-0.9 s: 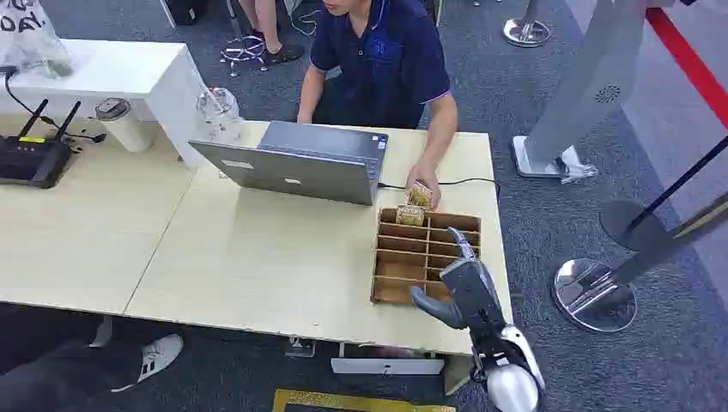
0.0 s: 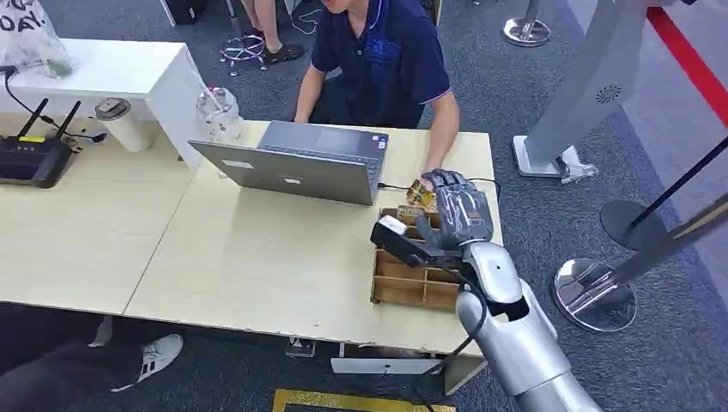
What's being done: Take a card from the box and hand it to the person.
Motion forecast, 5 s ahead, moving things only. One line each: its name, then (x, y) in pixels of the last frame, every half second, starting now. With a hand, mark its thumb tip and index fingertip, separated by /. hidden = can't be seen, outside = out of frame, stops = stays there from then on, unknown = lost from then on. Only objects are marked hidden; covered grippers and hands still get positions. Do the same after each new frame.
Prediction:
wooden divided box: (427, 259) (427, 259) (427, 259) (427, 259) (427, 259) (419, 262) (411, 264) (410, 264) (409, 264) (409, 263) (429, 255)
yellow patterned card: (421, 196) (418, 197) hidden hidden hidden hidden hidden hidden hidden hidden (395, 192)
robot hand: (419, 220)/(425, 174) (409, 213)/(416, 183) (401, 213)/(400, 184) (401, 214)/(402, 188) (402, 217)/(404, 193) (403, 212)/(405, 191) (405, 206)/(407, 186) (415, 184)/(420, 161) (424, 163)/(432, 137) (417, 187)/(437, 115) (415, 263)/(457, 196)
human hand: (409, 192)/(427, 205) (408, 194)/(426, 205) (411, 193)/(426, 205) (413, 192)/(427, 205) (415, 191)/(430, 204) (415, 191)/(428, 203) (414, 191)/(427, 203) (409, 179)/(424, 191) (405, 167)/(422, 180) (403, 200)/(406, 219) (399, 190)/(406, 211)

